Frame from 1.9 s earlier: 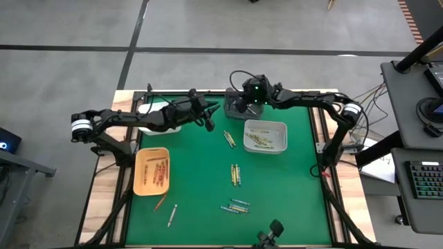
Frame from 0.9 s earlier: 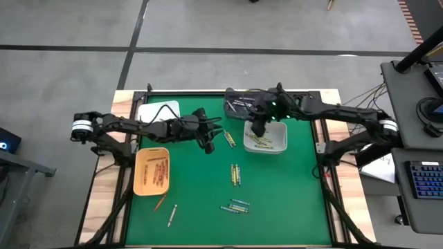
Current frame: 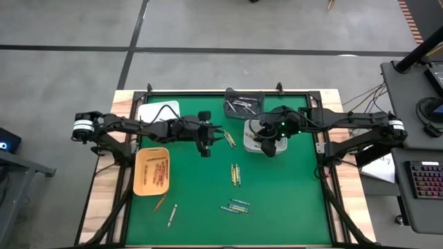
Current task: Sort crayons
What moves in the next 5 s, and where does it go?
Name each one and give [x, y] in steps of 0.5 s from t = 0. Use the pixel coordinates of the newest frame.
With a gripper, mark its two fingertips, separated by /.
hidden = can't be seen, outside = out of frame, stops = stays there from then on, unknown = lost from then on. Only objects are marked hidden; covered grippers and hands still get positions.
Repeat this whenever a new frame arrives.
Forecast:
blue crayon: [228, 141] [228, 141] [228, 141] [228, 141] [228, 141] [228, 142] [227, 142] [227, 142] [227, 142] [225, 144] [209, 141]
robot's left gripper: [224, 133]/[224, 137] [224, 136]/[225, 140] [231, 139]/[230, 146] [227, 136]/[226, 143] [226, 139]/[224, 145] [223, 140]/[222, 147] [223, 141]/[221, 148] [228, 139]/[226, 145] [227, 140]/[225, 146] [224, 144]/[223, 147] [221, 148]/[221, 149]

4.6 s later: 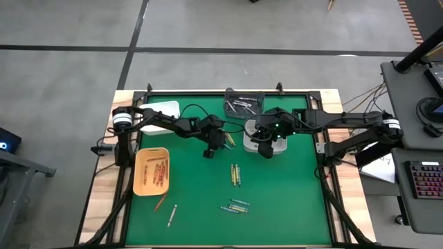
blue crayon: [224, 145] [206, 140] [187, 135] [168, 131] [168, 124] stops
robot's left gripper: [223, 145]/[222, 148] [221, 148]/[221, 148] [209, 136]/[209, 136] [173, 117]/[173, 117] [156, 118]/[156, 118] [155, 117]/[156, 118] [155, 111]/[156, 113] [185, 114]/[186, 116] [209, 134]/[210, 136] [214, 156]/[214, 159] [218, 171]/[218, 174]
robot's right gripper: [251, 141]/[252, 138] [251, 141]/[252, 138] [251, 141]/[252, 138] [251, 141]/[252, 138] [251, 141]/[252, 138] [251, 141]/[252, 137] [251, 140]/[251, 137] [247, 139]/[248, 137] [248, 159]/[248, 156] [243, 168]/[244, 165] [236, 177]/[237, 174]

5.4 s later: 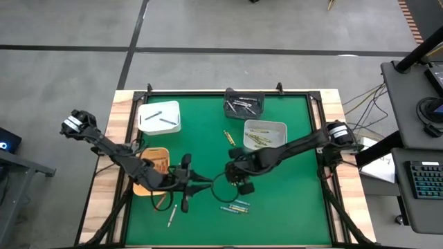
yellow crayon: hidden hidden hidden hidden hidden hidden [226, 172] [223, 169] [222, 169] [221, 165] [219, 161]
robot's right gripper: [233, 175]/[232, 172] [232, 175]/[230, 172] [232, 175]/[231, 172] [232, 174]/[231, 171] [233, 174]/[231, 171] [233, 175]/[231, 172] [231, 174]/[229, 171] [227, 175]/[225, 172] [226, 176]/[222, 170] [221, 176]/[218, 171] [220, 175]/[220, 175]

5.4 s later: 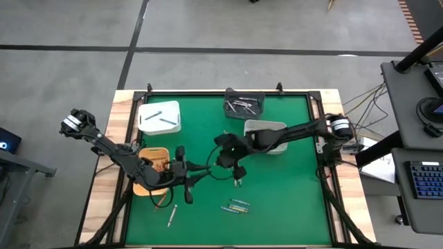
yellow crayon: [218, 158] [231, 107] [247, 109] [258, 122] [259, 127] hidden hidden [260, 130] stops
robot's left gripper: [211, 169]/[211, 172] [197, 134]/[198, 136] [198, 108]/[199, 110] [200, 108]/[201, 110] [201, 109]/[202, 111] [206, 123]/[207, 125] [216, 153]/[217, 154] [189, 196]/[191, 198] [182, 209]/[185, 211] [169, 216]/[175, 221] [167, 211]/[173, 216]
robot's right gripper: [216, 164]/[216, 164] [232, 112]/[232, 112] [247, 113]/[247, 113] [263, 135]/[263, 135] [258, 136]/[258, 134] [257, 135]/[258, 132] [253, 147]/[253, 145] [254, 156]/[254, 154] [254, 161]/[254, 159] [256, 165]/[256, 162] [256, 165]/[256, 163]

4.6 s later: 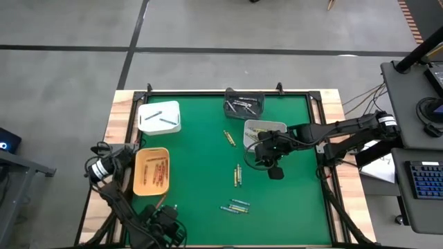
white crayon: [172, 215] [172, 215] [171, 215] [188, 211] [209, 208] [222, 186] [223, 165] [219, 151] [218, 145] [221, 131] [232, 116]
robot's left gripper: [169, 215]/[175, 220] [167, 211]/[173, 216] [168, 212]/[172, 216] [171, 217]/[171, 217] [200, 215]/[200, 215] [223, 176]/[223, 176] [224, 166]/[224, 166] [219, 148]/[219, 148] [220, 146]/[220, 146] [219, 142]/[220, 145] [208, 129]/[211, 135]
robot's right gripper: [256, 165]/[256, 163] [256, 165]/[256, 163] [255, 165]/[255, 163] [252, 168]/[252, 165] [245, 180]/[244, 178] [243, 181]/[242, 178] [235, 163]/[235, 160] [228, 150]/[228, 142] [219, 145]/[218, 137] [219, 141]/[219, 140] [233, 99]/[233, 99]

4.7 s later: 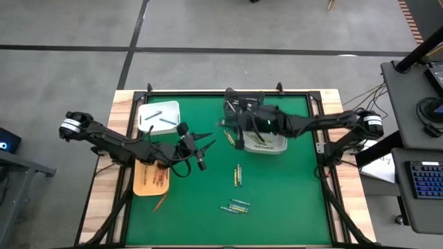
white crayon: [222, 123] [238, 112] [247, 107] [246, 109] [246, 109] [246, 109] hidden hidden [246, 109] stops
orange crayon: [161, 202] [161, 202] [161, 202] [161, 202] [161, 202] hidden hidden hidden hidden [165, 207] [167, 216]
robot's left gripper: [213, 134]/[216, 139] [208, 130]/[212, 136] [209, 130]/[212, 136] [210, 131]/[213, 137] [202, 154]/[205, 158] [177, 207]/[181, 211] [158, 212]/[162, 216] [151, 208]/[156, 213] [155, 205]/[159, 210] [158, 213]/[159, 213] [159, 222]/[159, 222]
robot's right gripper: [218, 125]/[218, 125] [248, 91]/[248, 91] [254, 93]/[257, 90] [250, 98]/[253, 94] [241, 120]/[242, 116] [239, 122]/[241, 119] [239, 125]/[240, 122] [238, 127]/[240, 123] [238, 130]/[239, 126] stops

